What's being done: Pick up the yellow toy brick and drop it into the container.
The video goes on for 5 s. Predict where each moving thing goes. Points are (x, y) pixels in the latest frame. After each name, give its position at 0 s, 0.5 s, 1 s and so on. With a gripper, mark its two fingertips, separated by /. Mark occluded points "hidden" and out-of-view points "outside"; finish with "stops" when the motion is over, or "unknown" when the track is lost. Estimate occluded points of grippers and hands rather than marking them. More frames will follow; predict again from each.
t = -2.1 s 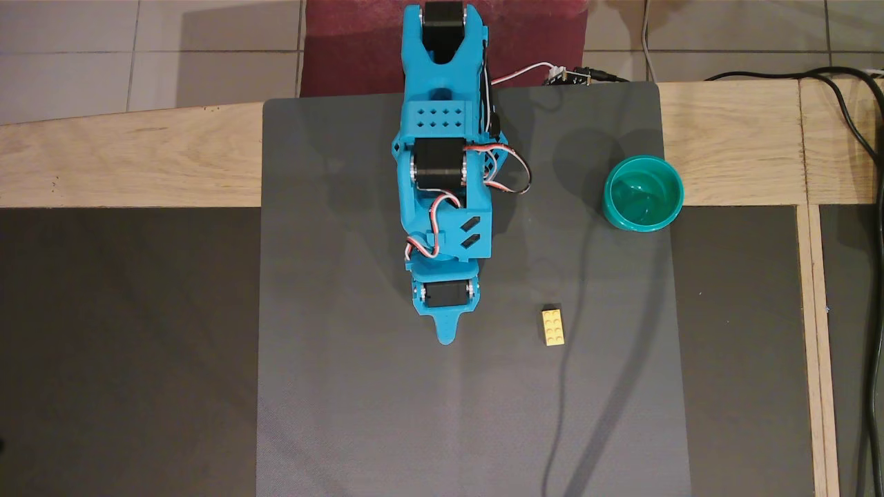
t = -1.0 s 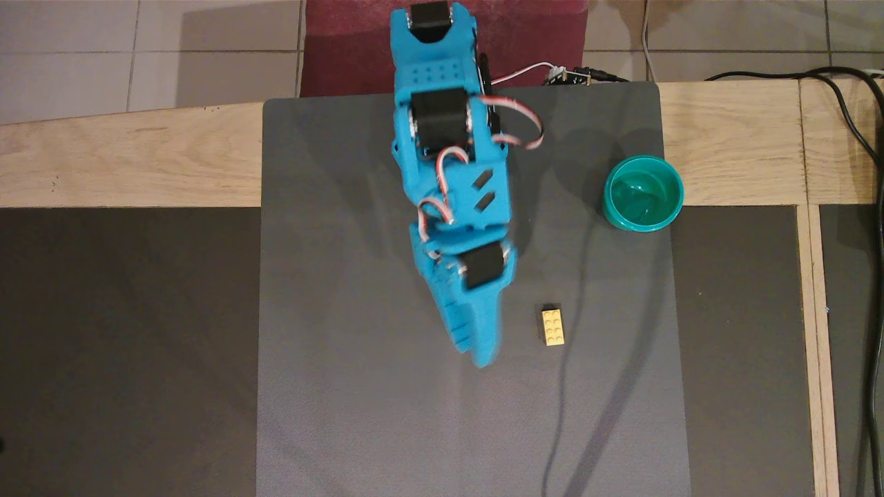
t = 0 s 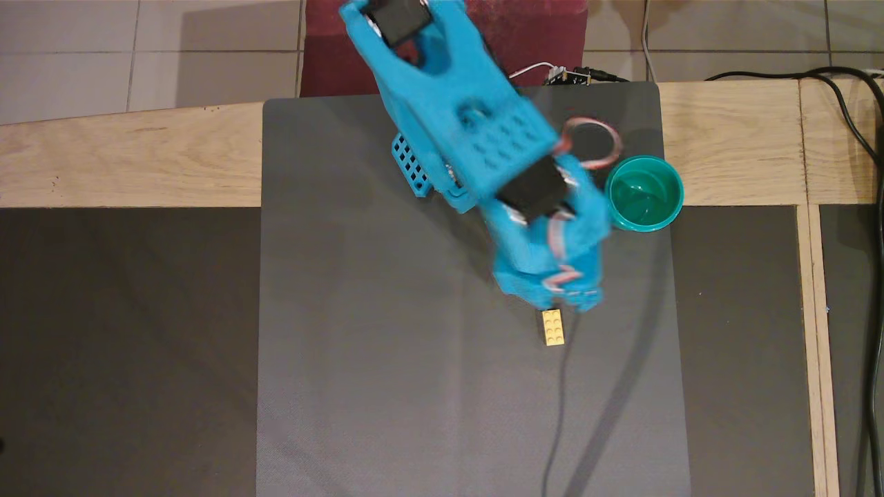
blue robot gripper: (568, 290)/(521, 290) (577, 291)/(533, 297) (559, 319)/(515, 320) (561, 309)/(519, 313) (565, 306)/(526, 313) (570, 310)/(534, 317) (567, 311)/(536, 317) (559, 310)/(536, 314) (555, 305)/(532, 308) stops

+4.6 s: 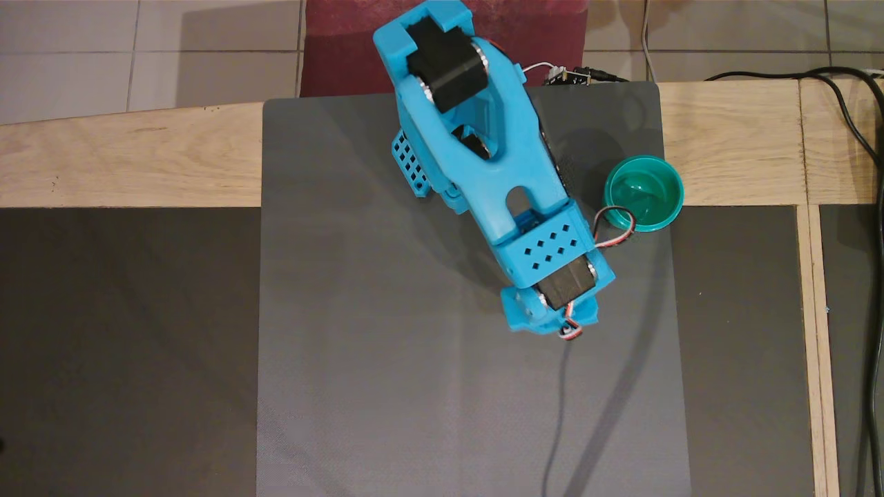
yellow toy brick: hidden hidden hidden hidden hidden hidden hidden hidden (595, 306) (631, 239) (658, 185)
blue robot gripper: (550, 298)/(528, 301) (551, 301)/(529, 303) (560, 297)/(538, 300) (568, 293)/(546, 297) (566, 293)/(544, 297) (564, 295)/(542, 299) (558, 300)/(536, 304) (574, 300)/(551, 305) (605, 295)/(581, 304) (640, 226)/(617, 238) (665, 172)/(643, 185)

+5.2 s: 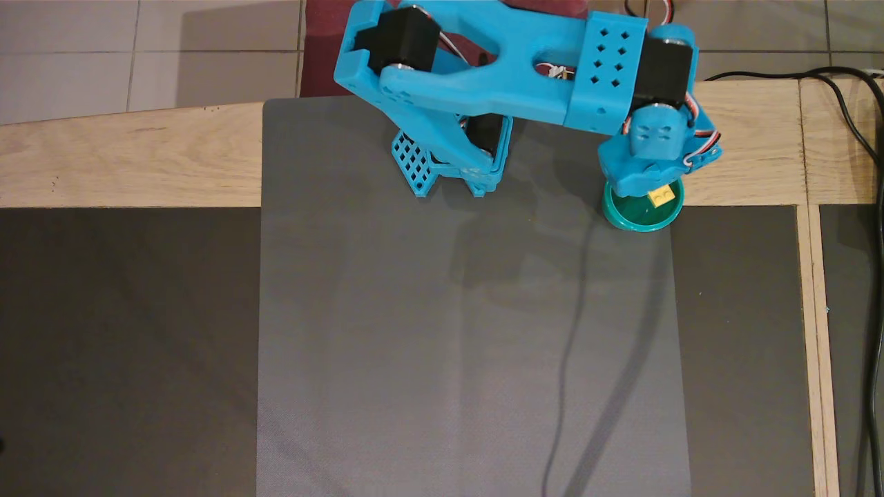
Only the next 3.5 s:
yellow toy brick: (655, 186) hidden (633, 203) stops
blue robot gripper: (662, 173)/(639, 186) (680, 191)/(633, 210) (524, 388)/(517, 373) (480, 364)/(478, 352) (455, 350)/(455, 341) stops

